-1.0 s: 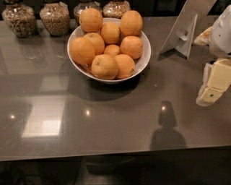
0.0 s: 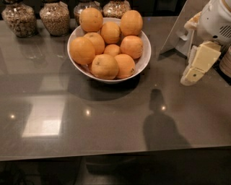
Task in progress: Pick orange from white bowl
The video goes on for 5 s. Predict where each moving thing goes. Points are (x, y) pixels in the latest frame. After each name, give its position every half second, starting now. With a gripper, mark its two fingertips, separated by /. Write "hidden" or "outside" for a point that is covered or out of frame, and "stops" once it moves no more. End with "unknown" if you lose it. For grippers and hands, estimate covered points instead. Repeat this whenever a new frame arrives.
robot gripper: (186, 83)/(186, 27) (164, 65)/(170, 14) (149, 57)/(160, 8) (141, 52)/(154, 6) (135, 47)/(148, 5) (129, 41)/(142, 6) (125, 39)/(139, 7) (122, 39)/(136, 10) (122, 40)/(136, 13) (120, 38)/(135, 13) (120, 35)/(133, 15)

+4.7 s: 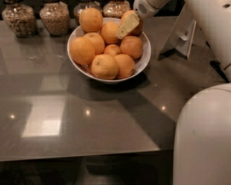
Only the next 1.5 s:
robot gripper: (119, 37)/(134, 13) (120, 34)/(132, 16) stops

